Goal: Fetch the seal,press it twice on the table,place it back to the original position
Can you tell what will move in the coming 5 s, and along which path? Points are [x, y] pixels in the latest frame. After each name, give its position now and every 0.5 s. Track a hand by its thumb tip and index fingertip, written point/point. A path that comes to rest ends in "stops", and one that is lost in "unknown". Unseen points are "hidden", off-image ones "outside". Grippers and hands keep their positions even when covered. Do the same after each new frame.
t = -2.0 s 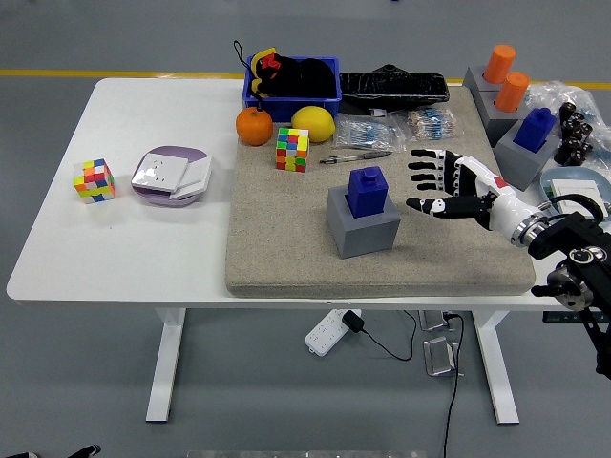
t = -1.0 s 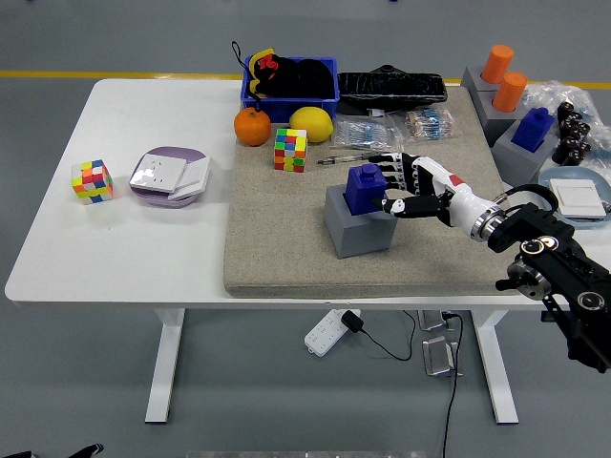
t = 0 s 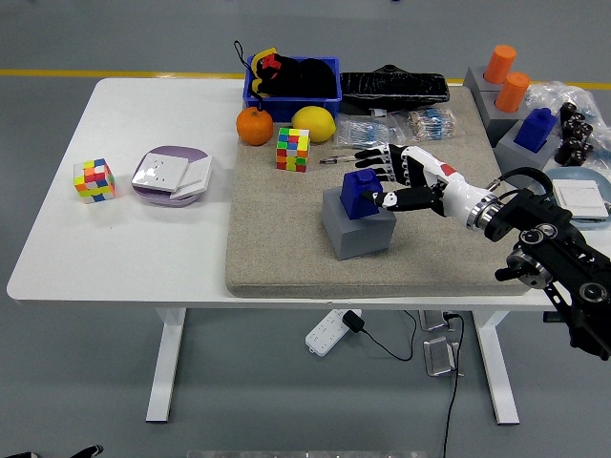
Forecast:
blue block seal: [362, 194] [360, 200] [362, 193] [362, 193] [362, 193] [364, 193] [363, 191] [382, 166] [431, 157] [463, 210] [458, 215]
right robot hand: [363, 195]/[355, 156] [357, 205]/[349, 166] [354, 206]/[347, 148] [359, 211]/[351, 149] [360, 208]/[356, 151] [363, 205]/[356, 163] [359, 202]/[352, 165] [375, 176]/[374, 135] [424, 167]/[430, 124] [457, 218]/[460, 183] [451, 223]/[460, 189]

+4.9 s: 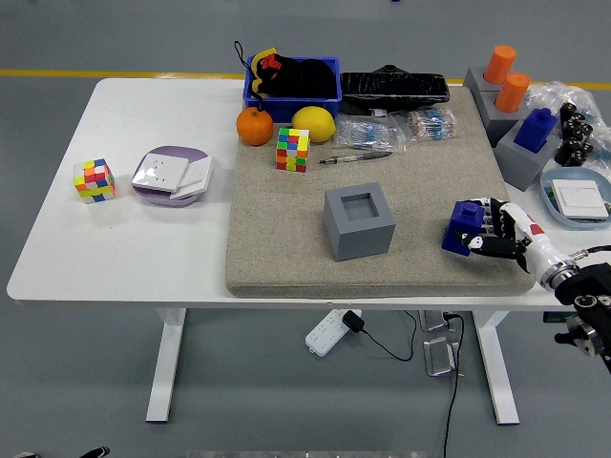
blue block seal: [463, 228] [437, 165] [391, 176] [362, 189] [357, 189] [359, 187] [360, 192] [355, 193] [353, 186] [358, 186] [358, 189]
right robot hand: [455, 235]/[465, 202] [432, 177]/[440, 135] [385, 187]/[386, 147] [355, 198]/[353, 160] [350, 198]/[347, 159] [354, 196]/[348, 159] [354, 201]/[347, 164] [350, 204]/[340, 167] [349, 198]/[337, 161] [354, 198]/[341, 162] [354, 201]/[341, 164]
left robot hand: [108, 450]/[104, 456] [106, 448]/[102, 456] [106, 448]/[102, 456] [106, 448]/[102, 456] [107, 445]/[102, 456] [108, 443]/[102, 456] [108, 441]/[102, 456] [107, 439]/[101, 453] [107, 437]/[101, 451] stops

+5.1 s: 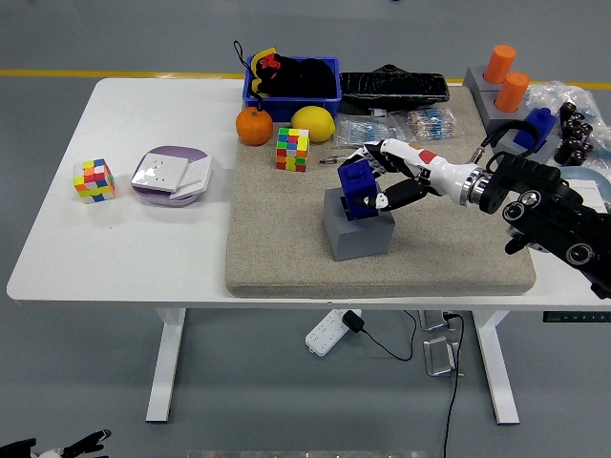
right robot hand: [354, 201]/[341, 165] [351, 205]/[340, 169] [350, 205]/[340, 170] [351, 205]/[340, 171] [353, 205]/[342, 171] [351, 205]/[340, 171] [351, 205]/[340, 170] [357, 203]/[343, 168] [358, 199]/[345, 165] [360, 198]/[346, 162] [360, 202]/[347, 146]

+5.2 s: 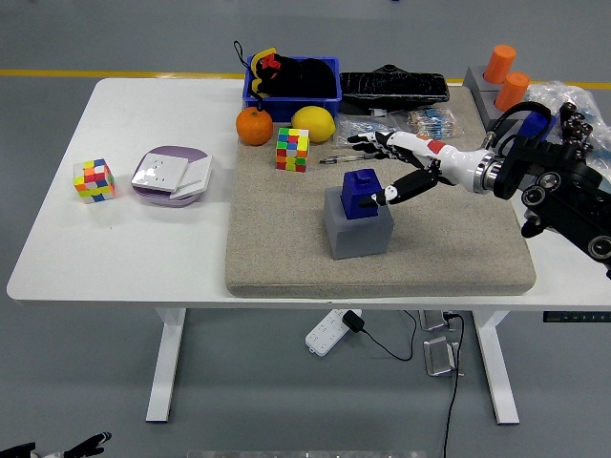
right robot hand: [360, 203]/[347, 139] [450, 157]/[457, 106] [579, 156]/[583, 113] outside outside outside outside outside outside outside outside
left robot hand: [110, 435]/[103, 449] [108, 439]/[101, 454] [110, 441]/[103, 456] [104, 442]/[97, 456] [84, 437]/[78, 453] [73, 430]/[68, 447] [60, 434]/[55, 450] [43, 446]/[38, 456] [63, 435]/[57, 452] [67, 434]/[62, 451] [68, 433]/[62, 450]

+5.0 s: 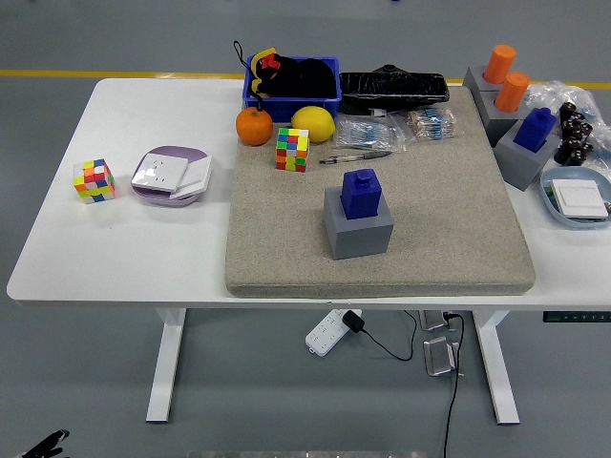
left robot hand: [68, 433]/[62, 450] [70, 430]/[64, 447] [72, 424]/[67, 441] [76, 423]/[72, 440] stops

